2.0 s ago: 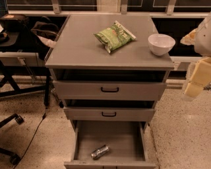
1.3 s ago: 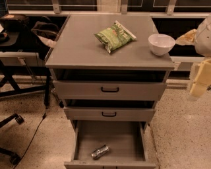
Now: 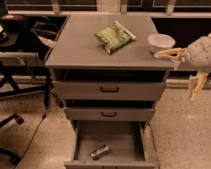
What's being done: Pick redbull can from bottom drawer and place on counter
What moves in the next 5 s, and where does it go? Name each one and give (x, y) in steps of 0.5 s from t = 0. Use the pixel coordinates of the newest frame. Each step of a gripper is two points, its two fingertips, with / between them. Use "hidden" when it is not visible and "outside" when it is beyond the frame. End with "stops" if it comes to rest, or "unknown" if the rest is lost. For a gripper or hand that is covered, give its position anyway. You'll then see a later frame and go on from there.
robot gripper: (154, 55)/(192, 101) (151, 58)/(187, 103) (145, 69)/(174, 115) (139, 80)/(161, 125) (134, 90)/(152, 132) (134, 94)/(149, 136) (135, 98)/(147, 140) (134, 108)/(140, 148) (129, 117)/(134, 153) (124, 120)/(129, 154) (123, 121)/(127, 156)

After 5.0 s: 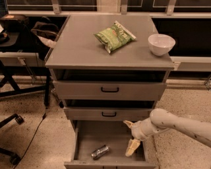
robot gripper: (123, 121)/(127, 156) (121, 123)/(123, 156) (117, 127)/(120, 158) (117, 128)/(119, 159) (116, 129)/(117, 159) (114, 129)/(114, 158) (111, 130)/(112, 157) (111, 131)/(110, 158) (110, 131)/(109, 158) (107, 131)/(105, 157) (105, 133)/(104, 158)

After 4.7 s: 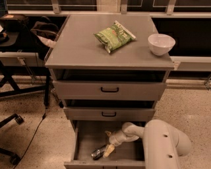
silver Red Bull can: (100, 152) (100, 152) (100, 152) (100, 152) (99, 150) (98, 148) (97, 148) (97, 148) (97, 145) (97, 141) (97, 139)
robot gripper: (105, 132)/(104, 157) (104, 134)/(103, 158) (104, 135)/(103, 159) (104, 137)/(102, 159) (103, 139)/(101, 154) (102, 141)/(100, 151) (102, 142)/(100, 151) (102, 142)/(100, 151) (102, 140)/(101, 149) (102, 136)/(101, 145) (102, 134)/(101, 144)

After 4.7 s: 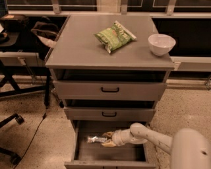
silver Red Bull can: (97, 139) (96, 138) (96, 137) (95, 136) (90, 132) (84, 126) (78, 120) (73, 117) (71, 118) (65, 106) (61, 93)
robot gripper: (103, 135)/(102, 144) (102, 134)/(101, 143) (102, 133)/(100, 143) (102, 132)/(99, 142) (97, 127)/(95, 138) (92, 119)/(90, 132) (87, 112)/(85, 126) (82, 108)/(80, 123) (80, 108)/(78, 124) (76, 96)/(75, 113) (72, 81)/(72, 100)

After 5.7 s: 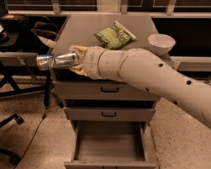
silver Red Bull can: (58, 61) (59, 59) (63, 54) (73, 48) (83, 43) (87, 45) (89, 48) (89, 49) (90, 50) (91, 50) (92, 51)
robot gripper: (70, 49)/(70, 68) (71, 47)/(71, 66) (75, 42)/(75, 62) (84, 38)/(83, 56) (93, 34)/(91, 50) (97, 37)/(94, 52) (98, 41)/(96, 54) (99, 42)/(97, 56) (100, 41)/(97, 56) (101, 38)/(97, 57) (102, 36)/(96, 57)

